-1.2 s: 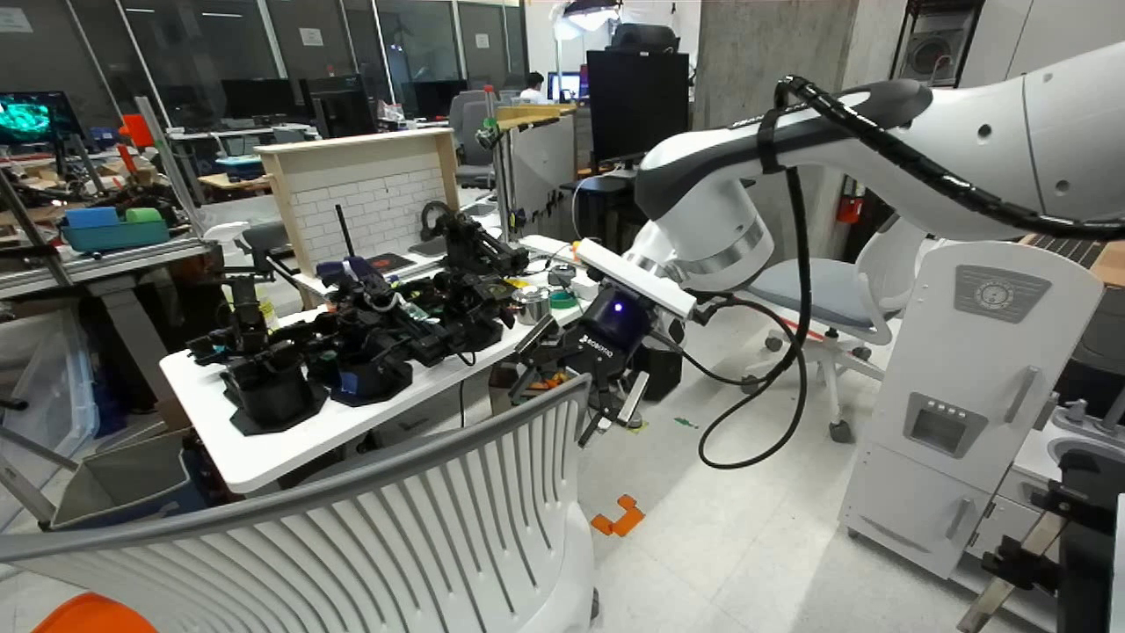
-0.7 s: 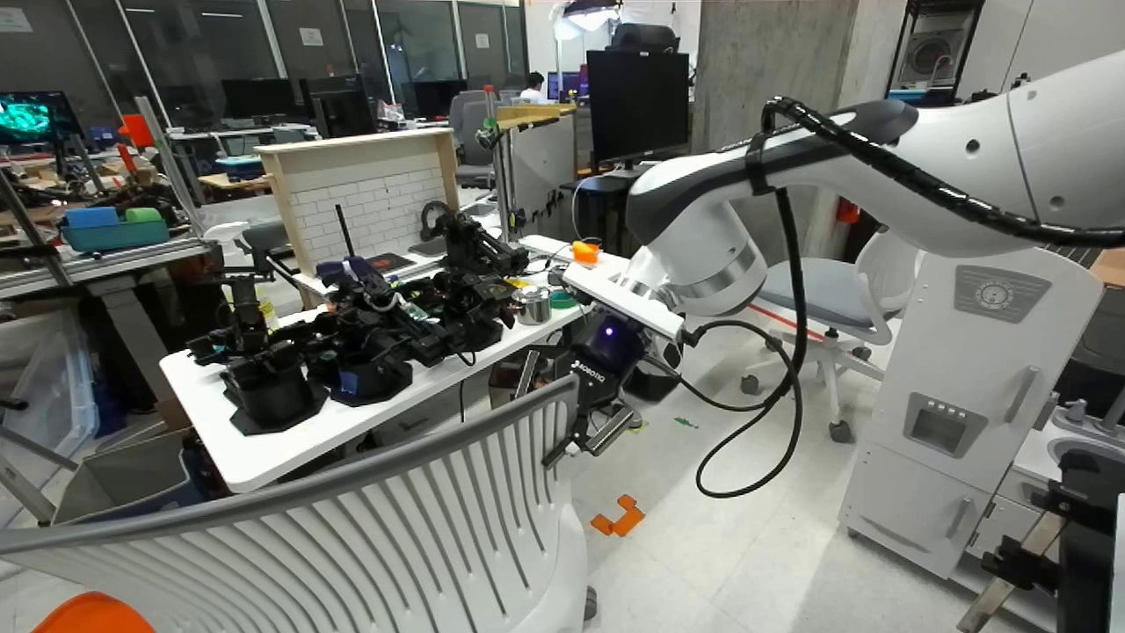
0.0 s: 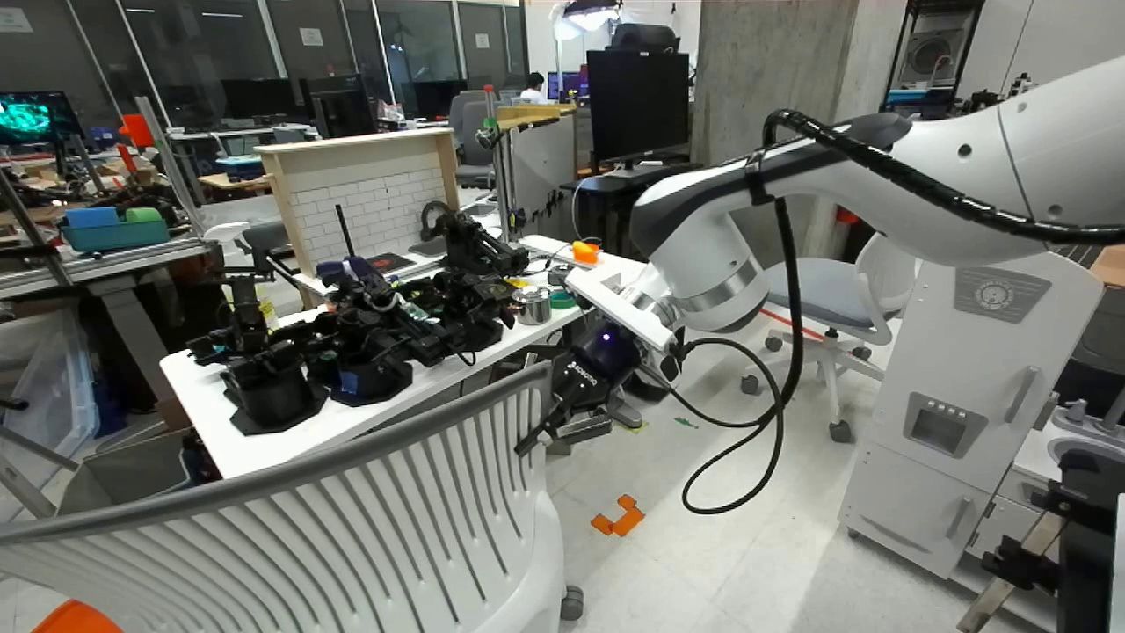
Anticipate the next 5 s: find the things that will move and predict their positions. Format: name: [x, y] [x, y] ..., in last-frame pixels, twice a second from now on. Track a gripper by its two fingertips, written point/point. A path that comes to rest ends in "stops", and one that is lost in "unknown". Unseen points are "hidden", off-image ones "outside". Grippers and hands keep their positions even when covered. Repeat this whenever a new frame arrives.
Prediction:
gray office chair with white slatted back: [331, 540] [340, 541] [387, 540] [441, 540] [471, 549] [460, 557] [444, 566] [423, 573] [413, 577] stops
gripper: [519, 459]/[511, 452] [530, 458]/[522, 450] [585, 451]/[576, 444] [641, 457]/[632, 449] [671, 489]/[661, 480] [679, 538]/[668, 527] [662, 586]/[652, 571] outside/[687, 620] [843, 593]/[763, 523] [834, 445]/[767, 387] [809, 363]/[754, 306]

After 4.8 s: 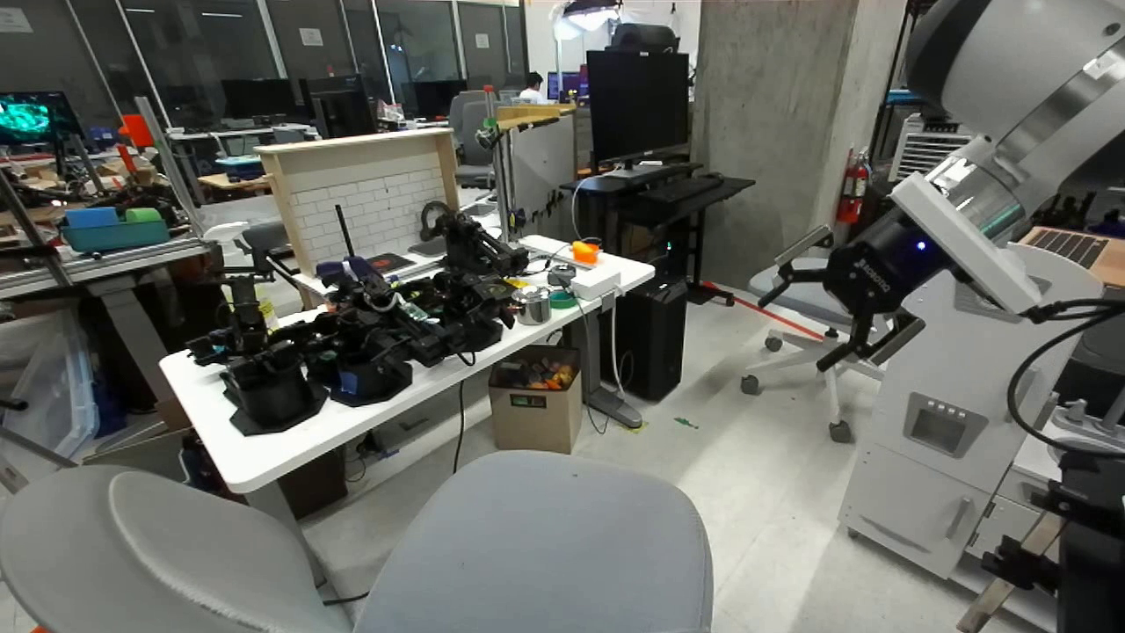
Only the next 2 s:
gripper: [817, 370]/[761, 313] [793, 370]/[738, 311] [786, 290]/[736, 224] [838, 286]/[778, 219] [841, 289]/[780, 222]

